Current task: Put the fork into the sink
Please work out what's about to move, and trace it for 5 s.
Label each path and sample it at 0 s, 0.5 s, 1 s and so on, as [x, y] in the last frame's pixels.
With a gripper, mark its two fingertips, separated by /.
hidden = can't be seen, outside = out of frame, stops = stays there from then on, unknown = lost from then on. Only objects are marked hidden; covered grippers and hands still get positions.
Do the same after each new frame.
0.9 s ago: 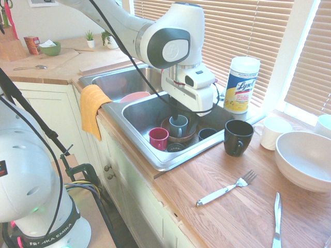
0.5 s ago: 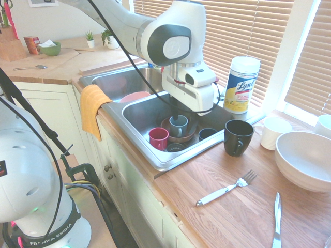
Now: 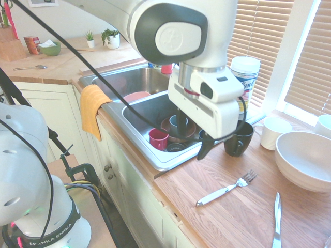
white-handled metal fork: [227, 189] [227, 189] [227, 189] [227, 189] [225, 187] [222, 165] [216, 136] [192, 103] [185, 118] [182, 134] [182, 143]
gripper: [203, 158]/[185, 139] [217, 196]/[199, 174] [222, 202]/[203, 180] [219, 198]/[207, 183] [216, 194]/[210, 186] [211, 190]/[210, 189] [206, 133]/[205, 133] [187, 101]/[187, 101] [178, 120]/[178, 119] [179, 137]/[179, 137] [178, 143]/[178, 143]

